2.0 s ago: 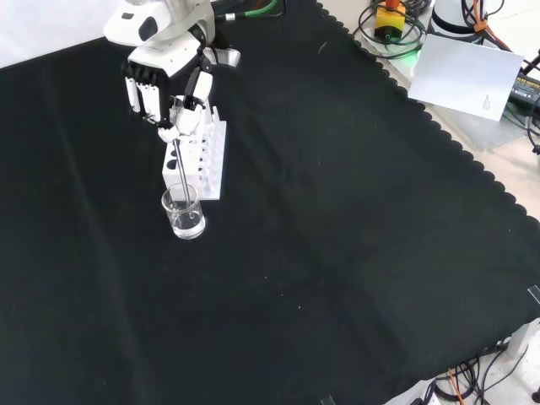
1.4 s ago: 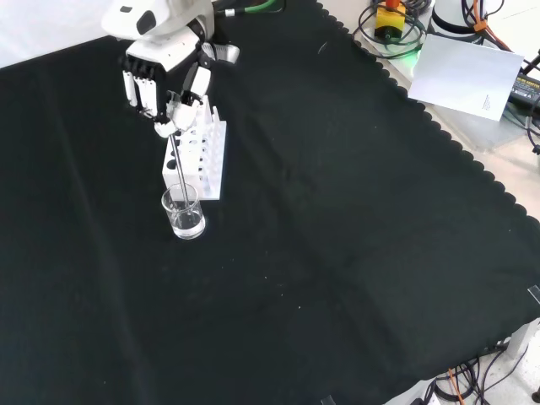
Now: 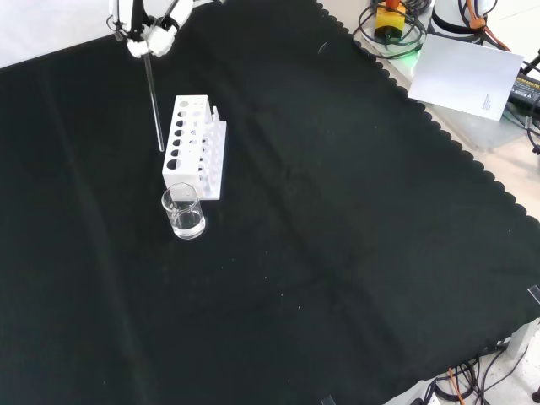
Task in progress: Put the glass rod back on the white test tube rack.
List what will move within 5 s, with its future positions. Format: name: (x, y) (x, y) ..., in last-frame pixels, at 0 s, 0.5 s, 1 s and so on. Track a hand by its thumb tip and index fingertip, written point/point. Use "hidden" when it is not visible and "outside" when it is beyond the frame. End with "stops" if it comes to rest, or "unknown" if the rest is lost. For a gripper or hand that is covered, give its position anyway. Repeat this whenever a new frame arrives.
glass rod: (153, 92) (153, 75) (155, 63) (160, 58) (178, 55) (190, 55) (196, 61) (196, 65) (192, 69) (187, 73) (184, 72)
white five-fingered robot hand: (154, 49)/(143, 47) (153, 33)/(142, 31) (156, 22)/(145, 19) (163, 17)/(153, 14) (182, 14)/(172, 11) (196, 16)/(186, 13) (202, 21)/(191, 20) (201, 26)/(191, 24) (197, 29)/(186, 28) (192, 33)/(182, 31) (187, 32)/(177, 30)

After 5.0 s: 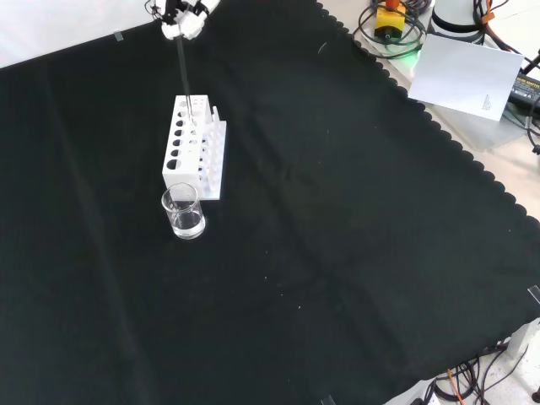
glass rod: (184, 72) (182, 70) (182, 69) (182, 63) (183, 60) (184, 62) (186, 70) (188, 78) (188, 83) (186, 80) (183, 76)
white five-fingered robot hand: (187, 32)/(177, 30) (186, 31)/(176, 30) (186, 30)/(175, 29) (186, 24)/(175, 22) (187, 20)/(176, 18) (187, 22)/(177, 20) (189, 31)/(179, 29) (191, 39)/(181, 38) (190, 45)/(180, 43) (187, 42)/(177, 40) (185, 38)/(175, 37)

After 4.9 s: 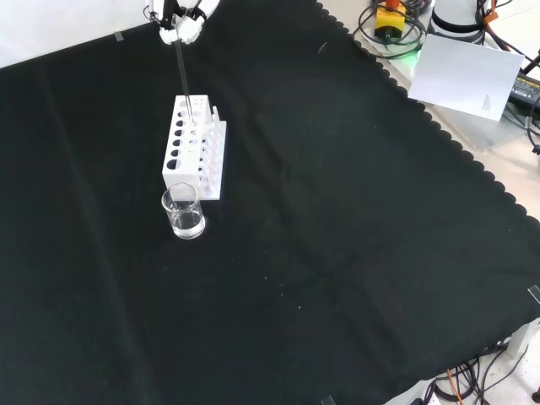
glass rod: (183, 75) (184, 79) (185, 84) (187, 93) (189, 102) (191, 110) (193, 115) (192, 115) stops
white five-fingered robot hand: (185, 37)/(175, 35) (186, 41)/(176, 40) (186, 46)/(176, 45) (187, 55)/(177, 54) (189, 68)/(180, 66) (191, 77)/(182, 75) (193, 81)/(184, 79) (193, 81)/(184, 79) (193, 80)/(182, 76) (193, 78)/(179, 71) (194, 78)/(181, 72)

